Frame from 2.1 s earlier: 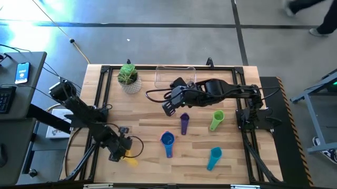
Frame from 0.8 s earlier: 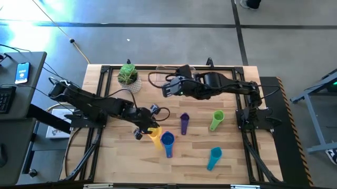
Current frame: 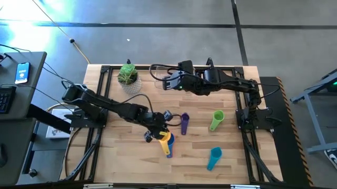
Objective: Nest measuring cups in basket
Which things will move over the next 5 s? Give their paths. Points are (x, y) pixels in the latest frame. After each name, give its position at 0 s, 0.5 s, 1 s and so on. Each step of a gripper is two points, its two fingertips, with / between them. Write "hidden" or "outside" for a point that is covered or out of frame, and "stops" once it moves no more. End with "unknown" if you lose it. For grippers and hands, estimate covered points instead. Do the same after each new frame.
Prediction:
robot's left gripper: (168, 131)/(168, 131) (169, 133)/(169, 133) (170, 134)/(170, 134) (169, 133)/(168, 133) (170, 131)/(168, 132) (159, 133)/(158, 135) (158, 143)/(157, 145) (159, 149)/(159, 150) (163, 150)/(163, 152) (164, 151)/(164, 152) (160, 145)/(160, 146)
robot's right gripper: (172, 75)/(174, 75) (172, 76)/(175, 75) (172, 76)/(175, 75) (173, 76)/(175, 75) (173, 76)/(175, 76) (175, 80)/(177, 79) (174, 81)/(176, 80) (174, 82)/(176, 81) (174, 82)/(176, 81) (174, 82)/(176, 81) (173, 88)/(175, 87)

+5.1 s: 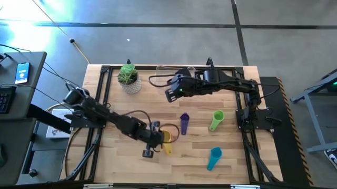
green measuring cup: (217, 119) (217, 119) (217, 119) (217, 119) (217, 119) (217, 119) (217, 119) (217, 120) (217, 120) (214, 120) (203, 121)
robot's left gripper: (161, 142)/(160, 144) (153, 124)/(153, 126) (143, 110)/(142, 111) (135, 103)/(135, 104) (135, 100)/(135, 102) (135, 95)/(135, 97) (135, 91)/(135, 92) stops
robot's right gripper: (174, 90)/(177, 89) (181, 97)/(183, 97) (187, 112)/(189, 112) (198, 123)/(200, 123) (207, 119)/(211, 120) (213, 115)/(218, 116) (213, 114)/(217, 114) (213, 115)/(216, 115) (215, 115)/(215, 115) (211, 116)/(211, 116) (202, 115)/(202, 115)

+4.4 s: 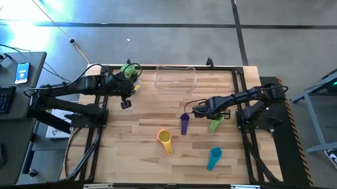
green measuring cup: (216, 120) (205, 121) (193, 122) (173, 127) (165, 136) (165, 140) (166, 140) (166, 141) hidden hidden hidden
robot's left gripper: (134, 90)/(135, 91) (134, 90)/(135, 91) (132, 97)/(132, 98) (127, 99)/(127, 100) stops
robot's right gripper: (213, 116)/(213, 116) (204, 115)/(204, 115) (189, 115)/(189, 115) (169, 120)/(169, 120) (162, 131)/(162, 131) (162, 136)/(162, 136) (162, 137)/(162, 137) (162, 137)/(162, 137) (161, 138)/(164, 136) (156, 151)/(159, 150) (161, 150)/(164, 149)

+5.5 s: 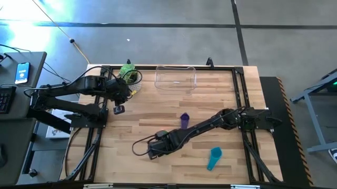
teal measuring cup: (214, 157) (214, 157) (214, 157) (214, 157) (214, 157) (214, 157) hidden hidden hidden (214, 157) (205, 151)
robot's right gripper: (159, 152)/(162, 151) (160, 151)/(163, 150) (169, 144)/(172, 143) (180, 146)/(183, 145) (193, 145)/(196, 144) (207, 145)/(210, 145) (209, 149)/(212, 149) (210, 151)/(213, 151) (210, 151)/(213, 151) (211, 152)/(211, 151) (202, 148)/(202, 148)

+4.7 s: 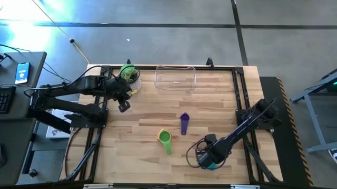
teal measuring cup: (213, 157) (199, 147) (188, 144) (179, 142) (170, 140) (168, 140) stops
robot's right gripper: (210, 151)/(210, 151) (195, 142)/(195, 142) (180, 127)/(180, 127) (164, 120)/(164, 120) (161, 134)/(161, 134) (163, 137)/(163, 137) (164, 139)/(164, 139) (163, 139)/(163, 139) (163, 140)/(164, 138) (174, 141)/(176, 139) (175, 144)/(177, 143)

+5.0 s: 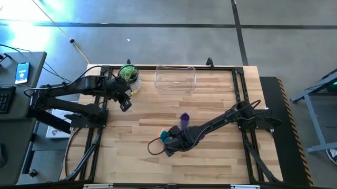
purple measuring cup: (184, 122) (184, 122) (184, 122) (184, 122) (184, 122) (184, 122) (184, 122) (181, 125) (175, 129) (169, 134) (167, 138)
robot's right gripper: (175, 144)/(177, 143) (173, 146)/(175, 144) (175, 142)/(178, 141) (175, 132)/(177, 132) (179, 123)/(181, 123) (179, 118)/(182, 118) (180, 119)/(182, 118) (181, 120)/(183, 119) (182, 121)/(183, 121) (167, 124)/(167, 124) (163, 136)/(163, 136)

